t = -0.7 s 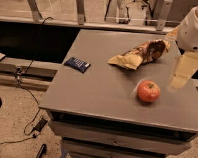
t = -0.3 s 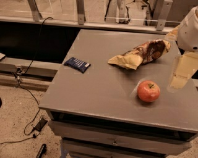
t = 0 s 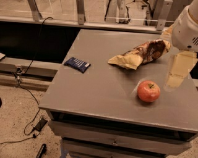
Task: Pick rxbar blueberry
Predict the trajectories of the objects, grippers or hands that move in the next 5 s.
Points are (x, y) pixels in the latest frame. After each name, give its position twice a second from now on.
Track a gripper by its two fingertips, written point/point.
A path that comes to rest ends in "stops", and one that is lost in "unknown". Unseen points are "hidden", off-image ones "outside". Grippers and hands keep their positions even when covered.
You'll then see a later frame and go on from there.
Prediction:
robot gripper: (169, 89)/(162, 37) (142, 77)/(134, 29) (112, 65)/(108, 19) (109, 65)/(105, 18) (104, 68)/(102, 26) (97, 73)/(99, 37) (89, 75)/(94, 42) (81, 75)/(89, 44) (77, 77)/(85, 47) (75, 77)/(82, 51) (76, 74)/(82, 55)

